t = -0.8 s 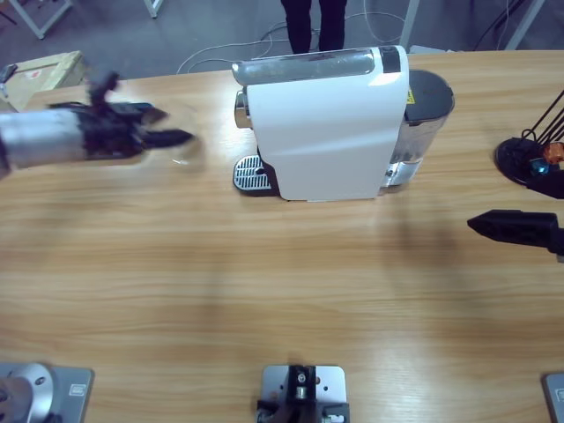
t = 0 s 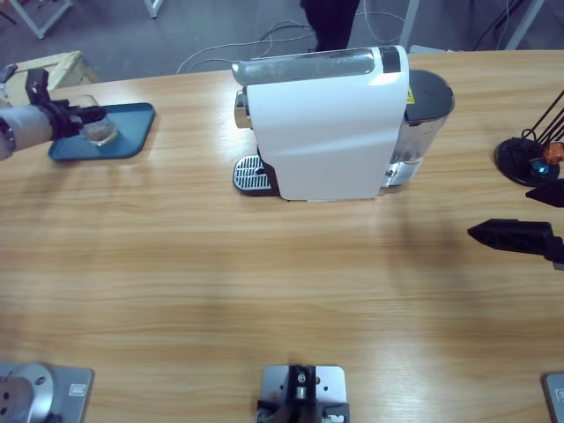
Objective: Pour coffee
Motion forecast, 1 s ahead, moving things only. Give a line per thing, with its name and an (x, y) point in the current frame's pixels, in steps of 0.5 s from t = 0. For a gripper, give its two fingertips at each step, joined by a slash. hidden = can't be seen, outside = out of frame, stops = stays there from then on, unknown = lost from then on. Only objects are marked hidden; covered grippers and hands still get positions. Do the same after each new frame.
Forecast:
left gripper: (107, 112)/(90, 105) (112, 117)/(91, 107) (60, 128)/(41, 122)
right gripper: (467, 231)/(525, 194) (469, 227)/(528, 190) (525, 221)/(562, 190)

